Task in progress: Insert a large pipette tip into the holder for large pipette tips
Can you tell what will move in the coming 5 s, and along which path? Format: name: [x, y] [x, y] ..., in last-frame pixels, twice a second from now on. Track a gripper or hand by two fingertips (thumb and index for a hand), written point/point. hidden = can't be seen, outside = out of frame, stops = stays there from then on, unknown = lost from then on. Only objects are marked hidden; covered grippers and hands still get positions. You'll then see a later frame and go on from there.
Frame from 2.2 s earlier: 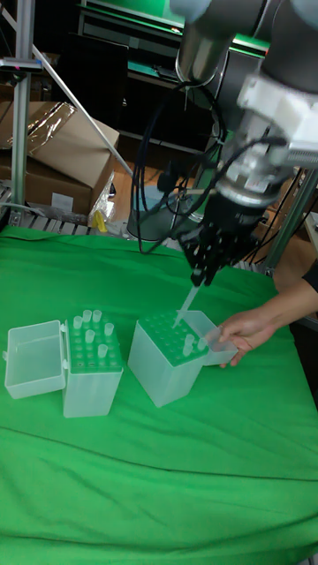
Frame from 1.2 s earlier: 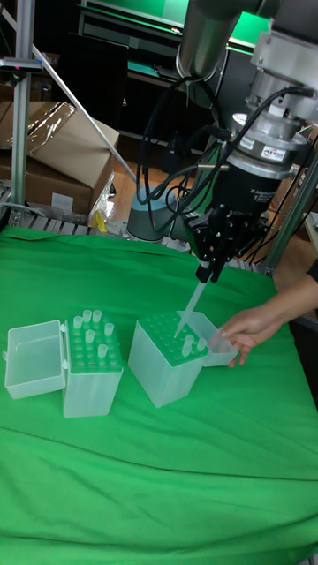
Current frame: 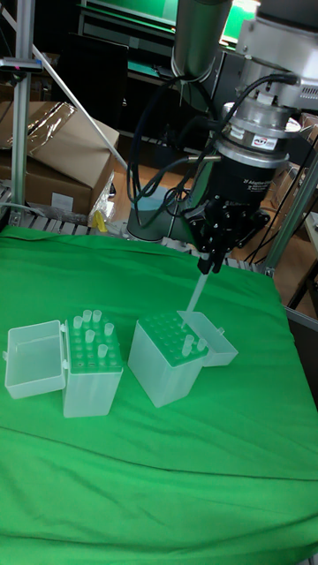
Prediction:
large translucent pipette tip: [196, 297] [190, 296] [184, 294] [169, 296] [148, 302] [136, 308] [125, 314] [123, 317] [122, 320] [119, 327] [111, 348]
black two-finger gripper: [204, 272]/[216, 272] [198, 271]/[210, 270] [192, 269]/[205, 269] [177, 272]/[189, 272] [155, 280]/[166, 280] [142, 286]/[154, 286] [130, 291]/[142, 291] [128, 295]/[140, 294] [125, 298]/[138, 297] [124, 302]/[137, 301] [126, 305]/[138, 305]

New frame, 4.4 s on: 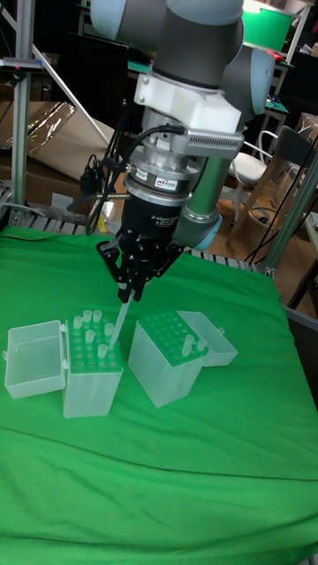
large translucent pipette tip: [121, 322] [113, 344] [106, 361] stops
large translucent pipette tip: [178, 367] [178, 367] [178, 367] [178, 367] [158, 344] [138, 320] [117, 312] [91, 303] [85, 301] stops
clear tip box with green rack and few tips: [177, 356] [177, 356] [177, 356] [177, 356] [152, 334] [126, 312] [103, 306] [75, 298] [67, 296] stops
black two-finger gripper: [124, 301]/[137, 300] [126, 304]/[138, 304] [127, 307]/[139, 307] [127, 307]/[140, 307] [152, 312]/[167, 310] [177, 317]/[194, 312] [178, 313]/[193, 310] [178, 308]/[192, 306] [150, 302]/[164, 301] [115, 293]/[130, 292] [96, 282]/[113, 281]
human hand: outside outside outside [231, 340]/[226, 352] [195, 318]/[195, 329] [160, 296]/[163, 306] [137, 287]/[140, 298] [110, 276]/[110, 287] [106, 271]/[104, 283] [112, 270]/[106, 286] [126, 309]/[109, 298]

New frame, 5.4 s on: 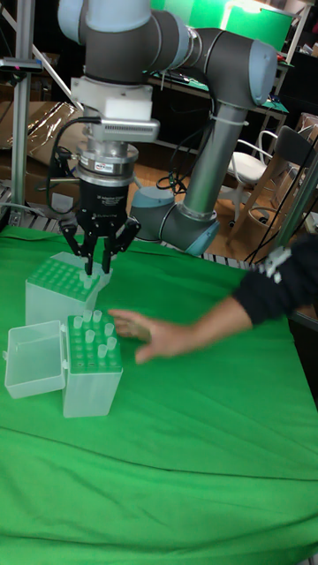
large translucent pipette tip: [106, 361] [128, 343] [150, 324] [152, 321] [154, 317] [155, 314] stops
clear tip box with green rack and several tips: [69, 366] [97, 358] [127, 349] [131, 345] [135, 341] [138, 338] stops
black two-finger gripper: [89, 274]/[106, 273] [86, 272]/[103, 271] [83, 270]/[99, 269] [81, 271]/[97, 271] [80, 272]/[95, 272] [79, 274]/[94, 275] [79, 279]/[94, 280] [80, 284]/[94, 285] [82, 285]/[94, 286] [84, 285]/[94, 286] [85, 282]/[94, 283]
human hand: [138, 360]/[109, 312] [157, 348]/[117, 301] [183, 335]/[135, 294] [218, 332]/[187, 311] [252, 329]/[239, 329] [279, 326]/[281, 343] outside outside outside outside outside

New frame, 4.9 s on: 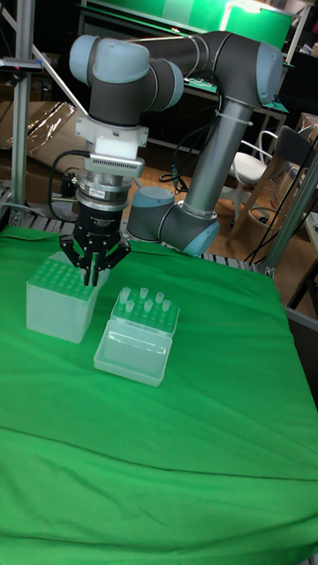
large translucent pipette tip: [86, 300] [84, 287] [84, 277] [80, 272] [80, 262] [80, 251] [81, 238] [79, 222] [78, 219] [76, 217] [78, 215]
clear tip box with green rack and few tips: [65, 295] [63, 294] [63, 293] [61, 293] [62, 290] [63, 286] stops
black two-finger gripper: [86, 285]/[94, 285] [84, 271]/[93, 272] [84, 260]/[93, 261] [81, 256]/[90, 257] [81, 245]/[89, 246] [81, 232]/[90, 233] [81, 217]/[90, 218] [80, 200]/[89, 201] [79, 197]/[88, 198] [78, 194]/[86, 195] [80, 191]/[89, 192]
human hand: outside outside outside [174, 285]/[176, 296] [150, 277]/[153, 290] [119, 267]/[124, 284] [101, 260]/[106, 281] [102, 261]/[104, 283] [154, 277]/[155, 296] [206, 294]/[206, 309] [247, 308]/[247, 320]

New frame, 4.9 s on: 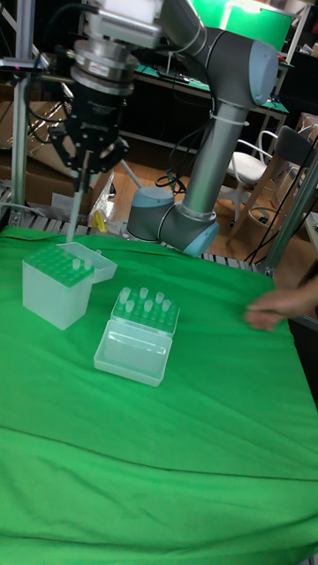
large translucent pipette tip: [75, 214] [91, 216] [107, 224] [122, 239] [138, 254] [147, 265] [146, 270] stops
black two-finger gripper: [77, 191]/[85, 192] [93, 191]/[102, 192] [109, 198]/[118, 199] [126, 213]/[134, 214] [142, 227]/[150, 229] [152, 238]/[160, 240] [151, 242]/[159, 243] stops

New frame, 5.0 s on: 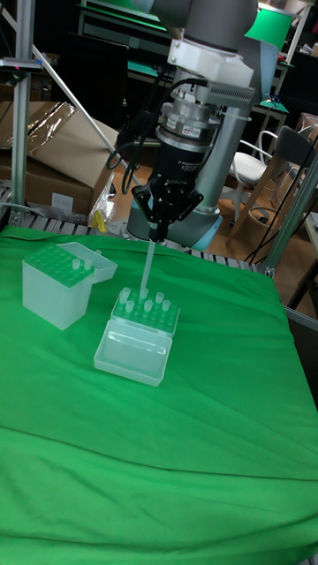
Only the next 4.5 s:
large translucent pipette tip: [155, 314] [155, 314] [155, 314] [155, 314] [155, 314] [155, 314] [155, 315] [141, 319] [124, 324] [114, 327]
large translucent pipette tip: [148, 268] [146, 271] [146, 274] [144, 283] [140, 301] [137, 319] [136, 320] [122, 325] [105, 331] [94, 335]
clear tip box with green rack and few tips: [65, 284] [65, 284] [65, 284] [65, 284] [65, 284] [65, 284] [65, 284] [67, 284] [69, 284] [71, 284]
clear tip box with green rack and several tips: [138, 338] [138, 338] [138, 338] [138, 338] [138, 338] [138, 338] [137, 339] [124, 345] [107, 352] [96, 356]
black two-finger gripper: [153, 240]/[160, 242] [151, 242]/[158, 244] [150, 246]/[158, 248] [147, 247]/[156, 248] [138, 241]/[149, 241] [130, 236]/[143, 234] [115, 230]/[131, 230] [105, 236]/[121, 235] [96, 245]/[111, 244] [90, 250]/[105, 249]
human hand: outside outside outside outside outside [313, 359]/[312, 346] [210, 348]/[202, 311] [159, 317]/[150, 297] [127, 282]/[120, 289] [108, 262]/[102, 284]

